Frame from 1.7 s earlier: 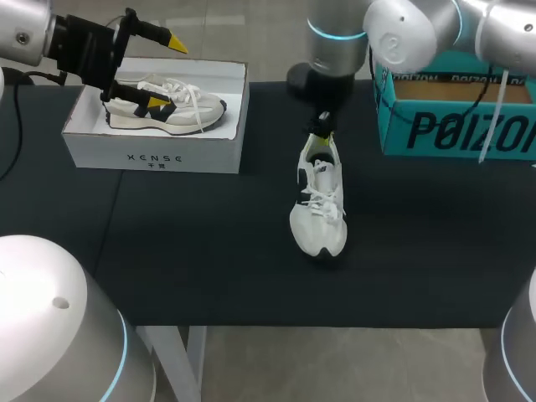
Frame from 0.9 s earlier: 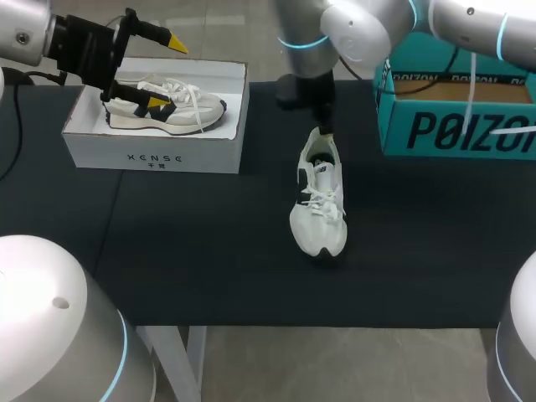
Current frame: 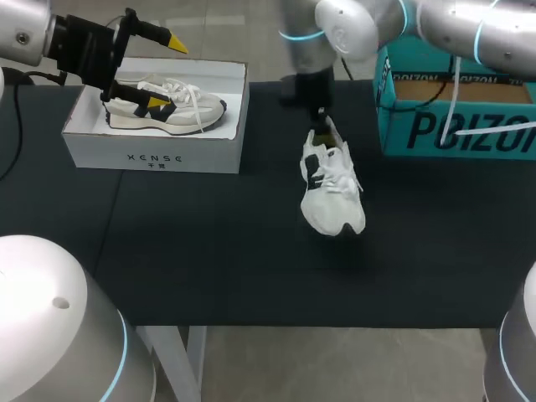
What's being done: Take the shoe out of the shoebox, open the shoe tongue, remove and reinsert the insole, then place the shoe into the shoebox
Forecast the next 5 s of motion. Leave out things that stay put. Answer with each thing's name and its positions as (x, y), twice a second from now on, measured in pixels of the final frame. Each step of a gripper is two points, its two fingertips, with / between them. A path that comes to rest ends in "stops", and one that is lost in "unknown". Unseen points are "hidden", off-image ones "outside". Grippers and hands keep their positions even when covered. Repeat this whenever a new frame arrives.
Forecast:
white sneaker: (332, 181) (318, 152) (333, 126) (349, 87) (361, 54) (382, 18) (409, 18) (434, 19) (446, 30) (472, 41) (481, 70)
robot's right gripper: (327, 140)/(328, 136) (323, 99)/(325, 95) (332, 89)/(334, 85) (398, 30)/(402, 26) (405, 21)/(411, 17) (452, 5)/(458, 4) (499, 7)/(505, 7) (502, 9)/(509, 8) (516, 16)/(523, 16) outside outside

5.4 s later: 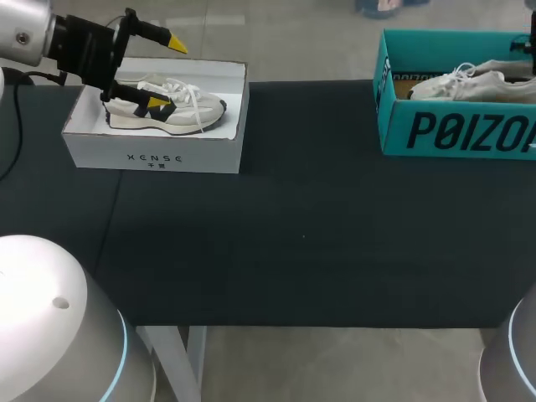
white sneaker: (482, 89) (483, 106) stops
robot's left gripper: (186, 55)/(169, 100) (186, 55)/(169, 100) (186, 55)/(169, 100) (186, 55)/(169, 100) (184, 50)/(169, 95) (156, 41)/(149, 86) (122, 48)/(127, 85) (121, 52)/(137, 79) (117, 67)/(144, 84) (105, 67)/(140, 72) (97, 73)/(132, 73)
robot's right gripper: outside (534, 106)/outside (523, 102)/outside (501, 76)/outside (508, 82)/outside (506, 88)/outside (506, 91)/outside (510, 94)/outside (508, 94)/outside (506, 102)/outside (508, 103)/outside

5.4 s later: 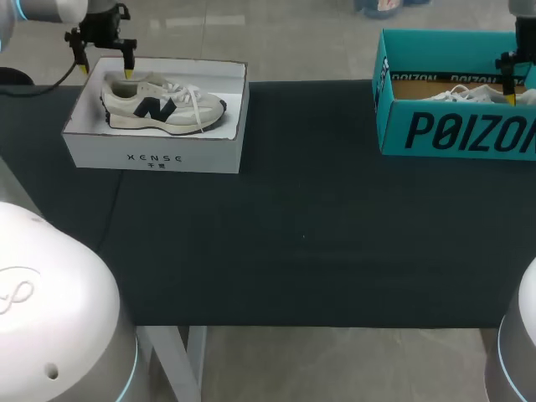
white sneaker with black N logo: (162, 106) (162, 106) (162, 106) (163, 104) (163, 98) (164, 92) (163, 71) (162, 49) (177, 64) (208, 84) (248, 130)
robot's left gripper: (91, 73)/(126, 76) (86, 81)/(121, 82) (94, 85)/(129, 86) (99, 91)/(132, 91) (103, 98)/(127, 98) (108, 102)/(113, 102) (107, 81)/(112, 81) (100, 60)/(105, 61) (113, 71)/(118, 72) (141, 95)/(146, 95) (177, 146)/(183, 146)
robot's right gripper: (516, 105)/outside (520, 98)/outside (517, 96)/outside (521, 97)/outside (520, 97)/outside (517, 99)/outside (518, 102)/outside (521, 106)/outside (522, 113)/outside (520, 114)/outside (520, 122)/outside

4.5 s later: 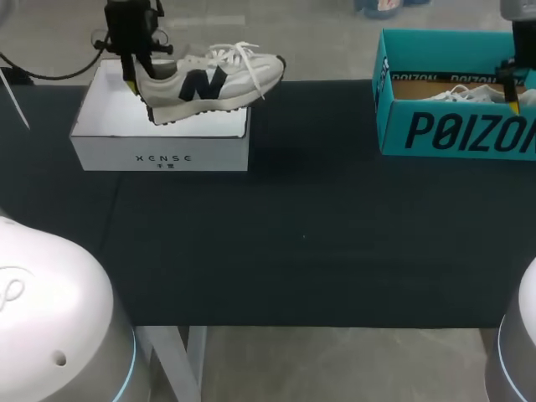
white sneaker with black N logo: (208, 84) (248, 130) (275, 163) (302, 195) (314, 211) stops
robot's left gripper: (141, 95)/(146, 95) (177, 146)/(183, 146) (207, 185)/(213, 185) (234, 207)/(240, 207) (240, 211)/(252, 213) (235, 188)/(271, 200) (224, 175)/(249, 196) (234, 177)/(239, 203) (228, 167)/(219, 198) (241, 174)/(224, 209) (227, 184)/(223, 219)
robot's right gripper: (520, 114)/outside (520, 122)/outside (513, 123)/outside (523, 131)/outside (529, 131)/outside (528, 130)/outside (531, 130)/outside outside (534, 124)/outside (523, 116)/outside (514, 109)/outside

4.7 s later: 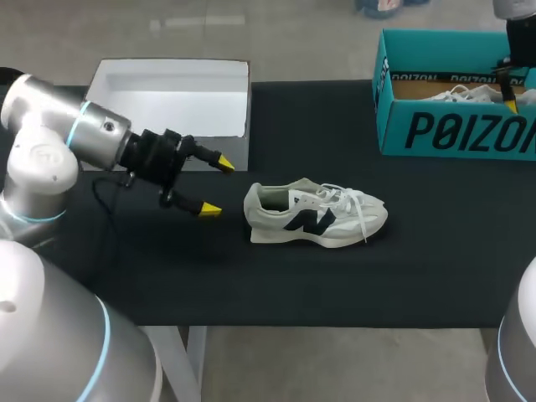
robot's left gripper: (232, 175)/(220, 211) (230, 184)/(229, 220) (242, 187)/(244, 219) (252, 192)/(254, 223) (258, 187)/(258, 218) (263, 191)/(261, 220) (270, 201)/(269, 229) (273, 203)/(273, 229) stops
robot's right gripper: (518, 112)/outside (516, 111)/outside (519, 116)/outside (519, 117)/outside (518, 116)/outside (527, 123)/outside (528, 123)/outside (534, 125)/outside outside outside (520, 88)/outside

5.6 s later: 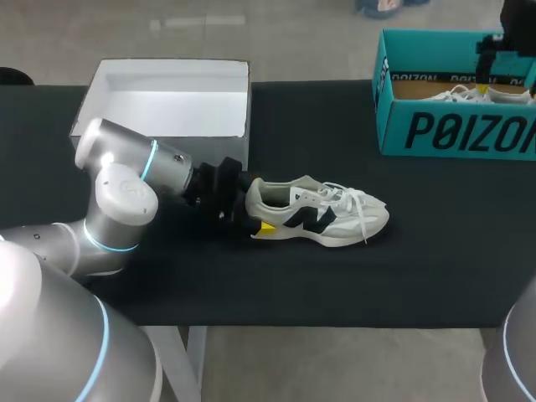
robot's right gripper: (482, 95)/(529, 96) (437, 139)/(482, 144) (416, 149)/(462, 153) (373, 172)/(417, 177) (346, 172)/(390, 179) (311, 185)/(354, 189) (292, 197)/(334, 197) (289, 203)/(330, 199) (313, 192)/(334, 192) (347, 189)/(348, 189) (371, 200)/(375, 201)

